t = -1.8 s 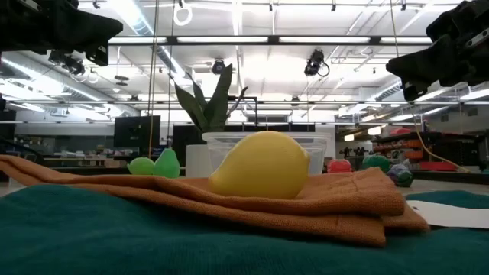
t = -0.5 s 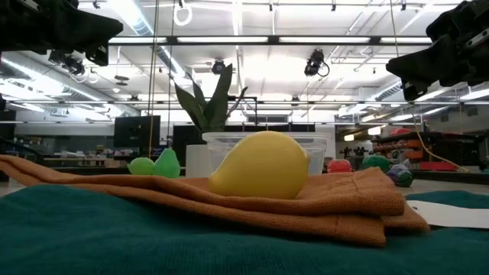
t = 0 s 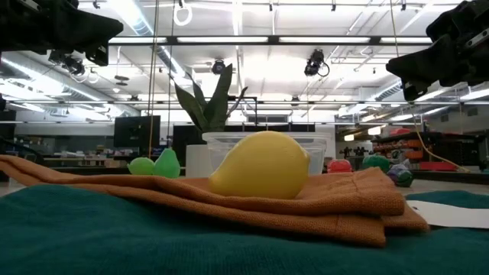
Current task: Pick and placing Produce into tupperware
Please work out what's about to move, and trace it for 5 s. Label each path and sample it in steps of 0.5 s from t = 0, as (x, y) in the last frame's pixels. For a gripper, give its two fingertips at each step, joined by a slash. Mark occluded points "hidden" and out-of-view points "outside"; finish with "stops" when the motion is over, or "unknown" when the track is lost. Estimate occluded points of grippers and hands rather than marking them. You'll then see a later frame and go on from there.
robot's left gripper: (123, 28)/(120, 26) (123, 28)/(121, 26) (123, 28)/(121, 26) (123, 28)/(120, 26) (123, 28)/(121, 26) (123, 28)/(121, 26) (123, 28)/(120, 26) (123, 28)/(121, 26) (123, 27)/(121, 26) (123, 27)/(120, 25) (123, 15)/(121, 12)

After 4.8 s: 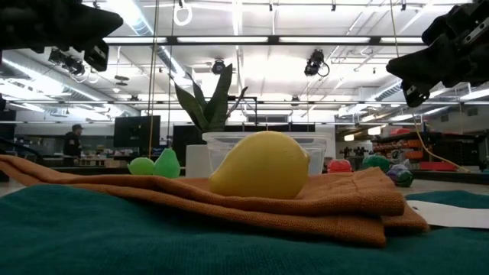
robot's left gripper: (123, 22)/(121, 19) (130, 21)/(129, 17) (131, 22)/(130, 19) (134, 27)/(133, 24) (137, 33)/(136, 30) (141, 30)/(140, 26) (156, 13)/(156, 9) (160, 24)/(161, 21) (150, 25)/(152, 22) (151, 57)/(153, 56) (147, 83)/(149, 81)
robot's right gripper: (388, 68)/(388, 68) (387, 66)/(387, 66) (384, 69)/(384, 69) (383, 69)/(383, 69) (378, 55)/(378, 55) (378, 41)/(378, 41) (377, 18)/(377, 18) (351, 2)/(351, 2) (343, 28)/(343, 28) (337, 36)/(337, 36) (337, 35)/(337, 35)

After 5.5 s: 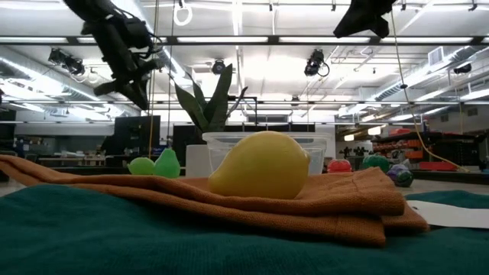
light green pear: (141, 167) (141, 167) (141, 167) (141, 167) (141, 167) (138, 167) (136, 167) (136, 164) (135, 161) (145, 141) (169, 110)
robot's left gripper: (146, 110)/(148, 109) (154, 120)/(156, 119) (142, 137)/(142, 137) (148, 140)/(142, 140) (145, 156)/(134, 153) (143, 165)/(133, 163) (148, 167)/(142, 166) (134, 178)/(135, 179) (132, 177)/(134, 178) (144, 150)/(148, 150) (172, 117)/(178, 117)

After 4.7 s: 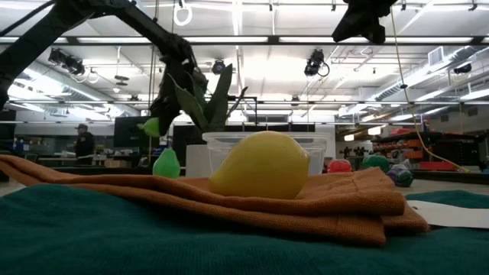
light green pear: (154, 127) (179, 99) (202, 81) (230, 59) (258, 37) (274, 52) (275, 95) (273, 121) (274, 134) (274, 142) hidden
robot's left gripper: (156, 136)/(161, 136) (180, 107)/(187, 106) (206, 87)/(213, 83) (238, 72)/(244, 64) (272, 46)/(278, 32) (291, 61)/(298, 45) (281, 117)/(288, 111) (284, 141)/(292, 138) (286, 146)/(294, 144) (283, 156)/(291, 155) (283, 157)/(291, 156)
robot's right gripper: (333, 40)/(333, 40) (333, 40)/(333, 40) (333, 40)/(333, 40) (333, 40)/(333, 40) (334, 40)/(334, 40) (350, 51)/(350, 51) (371, 59)/(371, 59) stops

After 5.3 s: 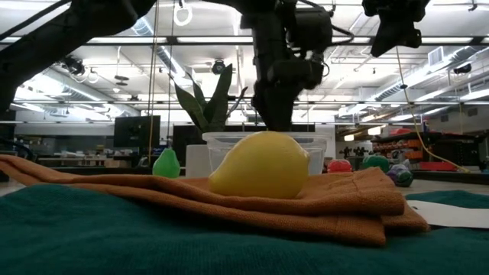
robot's left gripper: (277, 141)/(284, 138) (267, 81)/(276, 73) (248, 25)/(257, 14) (264, 29)/(275, 18) (205, 72)/(218, 63) (143, 121)/(156, 117) (137, 142)/(151, 140) (135, 150)/(154, 149) (142, 147)/(168, 146) (144, 157)/(172, 153) (150, 166)/(176, 160)

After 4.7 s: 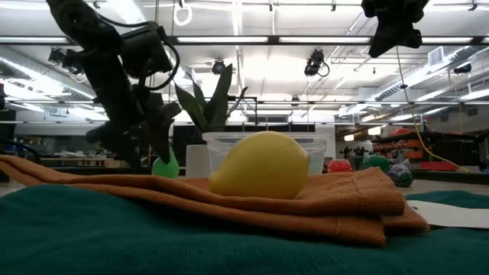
bright green pear: (167, 164) (167, 164) (167, 164) (167, 164) (169, 163) (172, 162) (182, 143) (198, 114) (219, 97) (245, 90) (256, 97)
robot's left gripper: (141, 168)/(169, 163) (152, 166)/(176, 160) (158, 166)/(181, 158) (155, 184)/(179, 179) (159, 182)/(180, 178) (163, 181)/(180, 176) (178, 168)/(194, 157) (196, 138)/(210, 118) (225, 86)/(235, 61) (253, 66)/(263, 48) (260, 129)/(271, 121)

